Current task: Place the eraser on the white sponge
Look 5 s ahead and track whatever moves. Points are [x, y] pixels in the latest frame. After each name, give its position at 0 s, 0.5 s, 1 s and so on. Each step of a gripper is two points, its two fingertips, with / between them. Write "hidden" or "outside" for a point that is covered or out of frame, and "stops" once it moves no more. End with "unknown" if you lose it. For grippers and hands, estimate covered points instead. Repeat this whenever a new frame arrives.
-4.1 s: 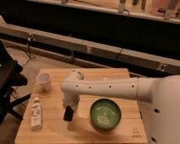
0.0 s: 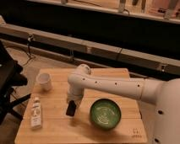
black eraser: [71, 108] [71, 108] [73, 107] [79, 100] [85, 93] [87, 88] [91, 86] [95, 84] [97, 80] [100, 80] [101, 81]
robot's right gripper: [75, 106]/[70, 104] [75, 106]/[70, 104] [77, 105]/[72, 102] [84, 97]/[79, 94] [90, 88]/[86, 85] [92, 85]/[88, 82] [96, 82]/[93, 78] [99, 82]/[95, 79] [101, 80]/[97, 76] [104, 80]/[100, 76] [105, 81]/[102, 77]

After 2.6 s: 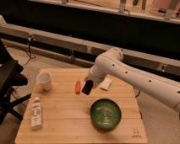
black eraser: [87, 87] [92, 85] [95, 83] [97, 80] [100, 81] [101, 81] [103, 82] [104, 82] [105, 83] [106, 83] [107, 84]
robot's right gripper: [94, 86]/[89, 82] [97, 81]/[93, 78] [100, 81]/[96, 78] [101, 80]/[98, 77] [104, 80]/[100, 76] [105, 81]/[102, 77] [107, 81]/[104, 77] [108, 82]/[105, 78] [109, 82]/[106, 79] [110, 83]/[107, 79] [112, 85]/[107, 77]

